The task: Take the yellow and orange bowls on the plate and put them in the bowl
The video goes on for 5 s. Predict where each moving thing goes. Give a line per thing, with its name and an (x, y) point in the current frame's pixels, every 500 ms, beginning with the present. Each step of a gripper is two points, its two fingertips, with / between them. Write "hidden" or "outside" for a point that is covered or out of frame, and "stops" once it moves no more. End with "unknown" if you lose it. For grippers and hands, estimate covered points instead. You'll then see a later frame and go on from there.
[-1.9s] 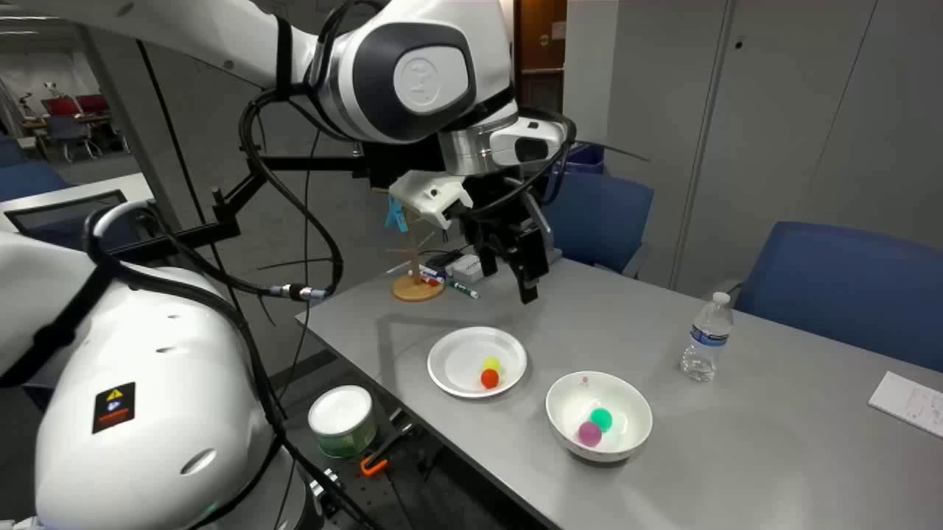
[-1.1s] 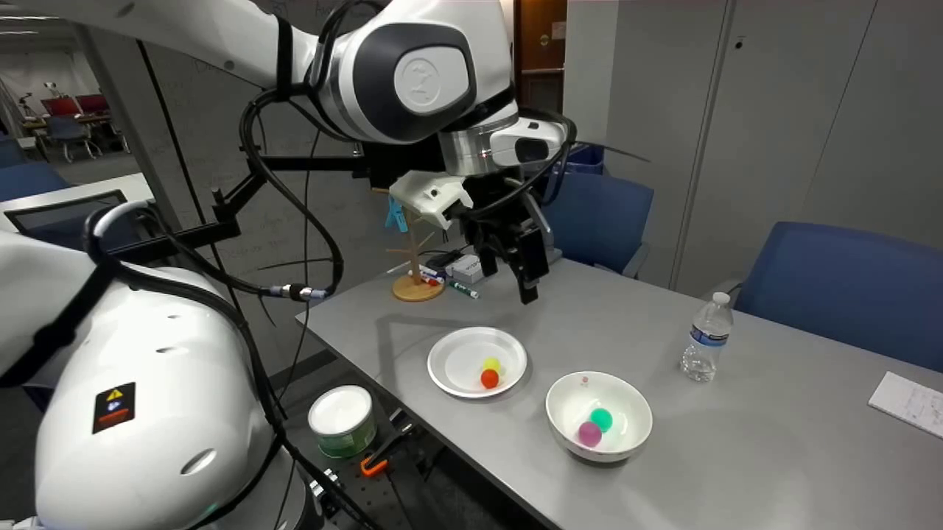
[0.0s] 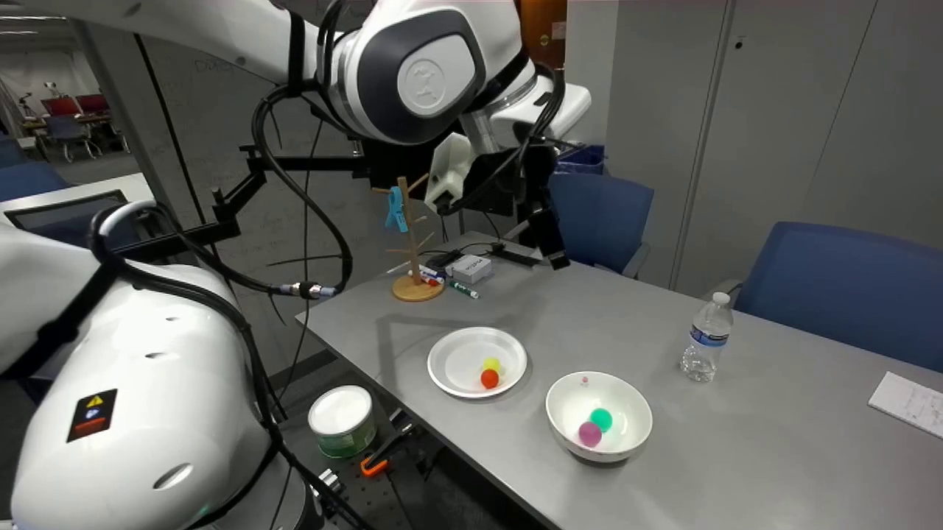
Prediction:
gripper: (563, 264)/(551, 226) (614, 223)/(601, 182) (615, 222)/(602, 182) (615, 222)/(602, 182) (615, 222)/(602, 182) (615, 222)/(602, 182) (615, 223)/(602, 182) (618, 224)/(606, 185) (600, 225)/(589, 193) stops

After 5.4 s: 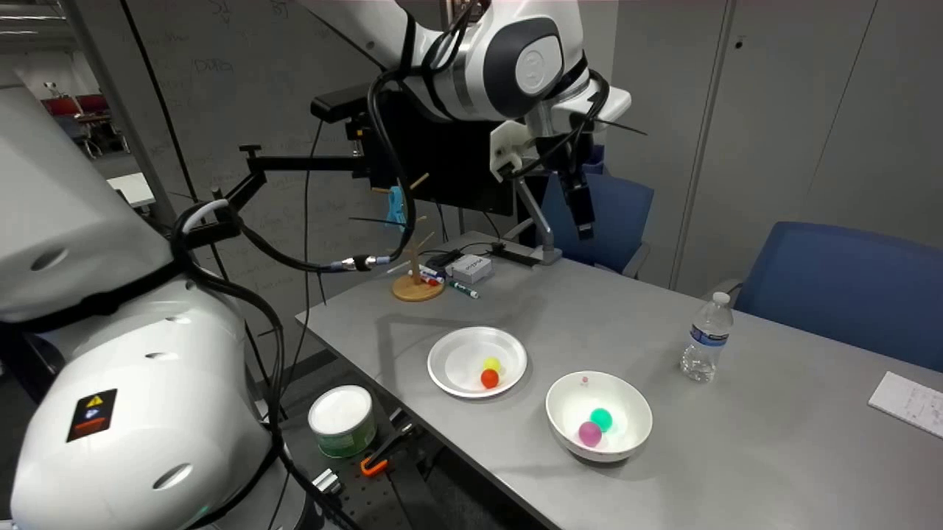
gripper: (588, 237)/(577, 209) (570, 254)/(557, 232) (573, 291)/(559, 270) (576, 293)/(560, 273) (586, 295)/(559, 289) (575, 287)/(541, 290) (570, 300)/(534, 304) (568, 301)/(533, 305) (547, 306)/(510, 303) (518, 327)/(482, 317) (511, 345)/(477, 333)

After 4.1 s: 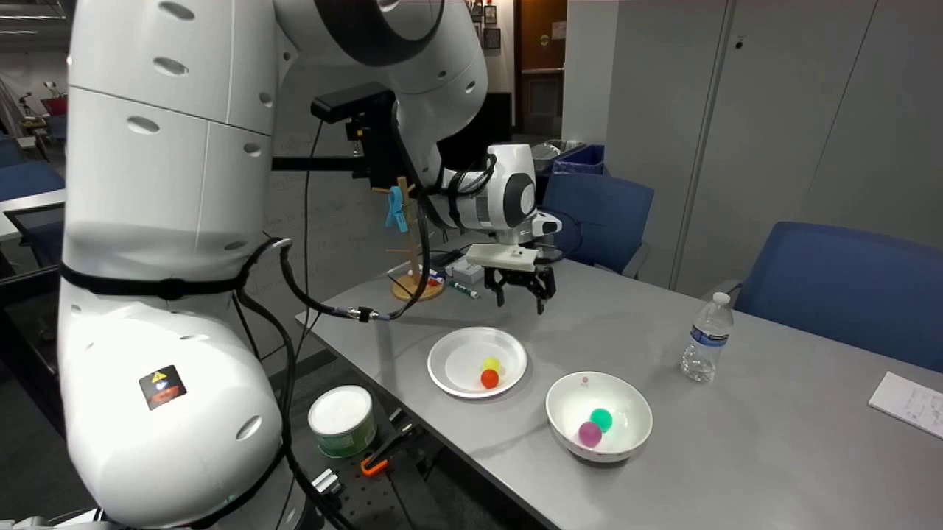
yellow ball: (492, 367) (492, 367) (492, 367) (492, 367) (492, 367) (491, 362) (504, 349) (537, 354) (568, 377) (587, 403) (584, 415)
purple ball: (589, 434) (589, 434) (589, 434) (589, 434) (589, 434) (589, 434) (589, 434) (589, 434) (592, 435) (612, 437) (601, 436)
gripper: (540, 311)/(503, 305) (514, 333)/(478, 323) (510, 350)/(476, 337) (508, 369)/(476, 355) (503, 372)/(483, 362) (498, 369)/(484, 362) (511, 352)/(497, 345) (545, 359)/(530, 351) (575, 385)/(561, 374) (583, 394)/(555, 369) (556, 370)/(530, 347)

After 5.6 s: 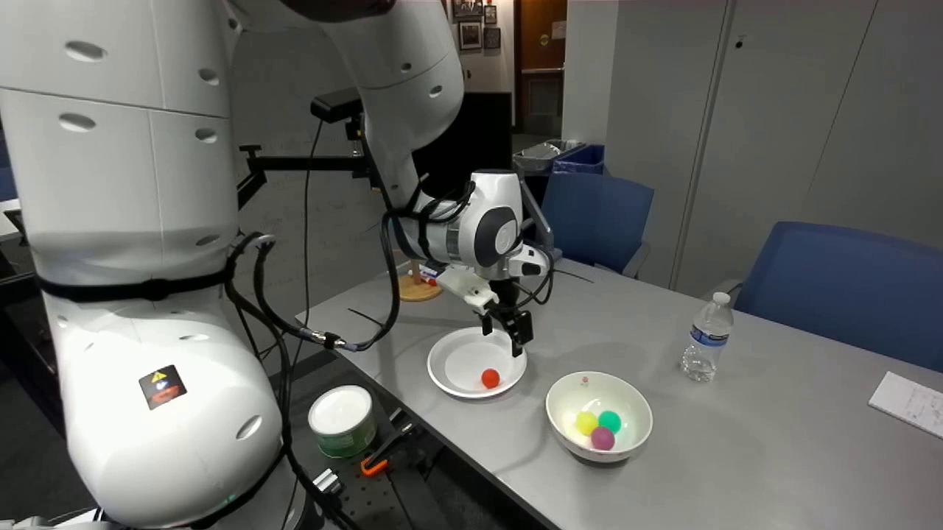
orange ball: (489, 378) (489, 378) (489, 378) (489, 376) (489, 373) (494, 368) (524, 362) (554, 370) (577, 380) (582, 420) (585, 432)
gripper: (516, 353)/(488, 334) (509, 365)/(480, 347) (502, 373)/(477, 357) (500, 380)/(474, 364) (493, 381)/(480, 372) (499, 372)/(485, 364) (532, 366)/(518, 357) (569, 382)/(554, 371) (588, 389)/(575, 376) (596, 397)/(573, 370) (596, 398)/(570, 369)

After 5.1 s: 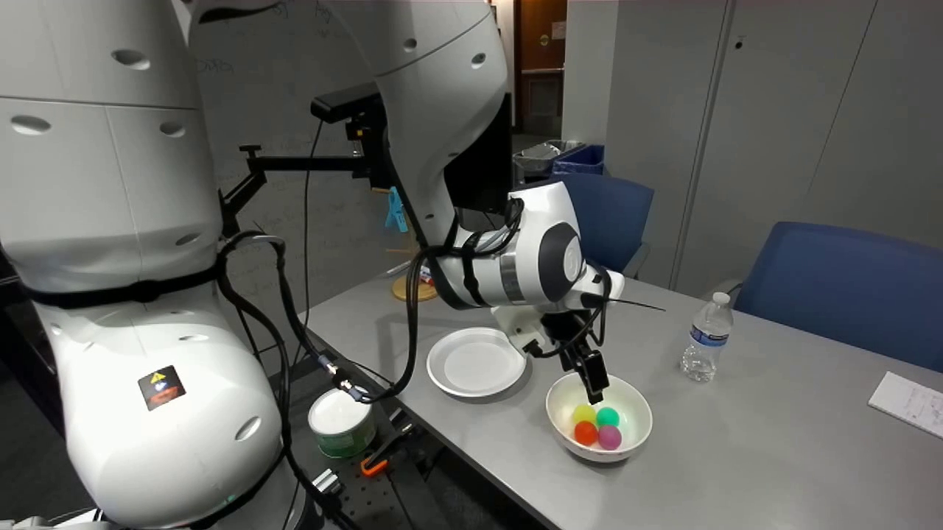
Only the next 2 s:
gripper: (595, 399)/(569, 369) (570, 379)/(545, 352) (551, 353)/(525, 330) stops

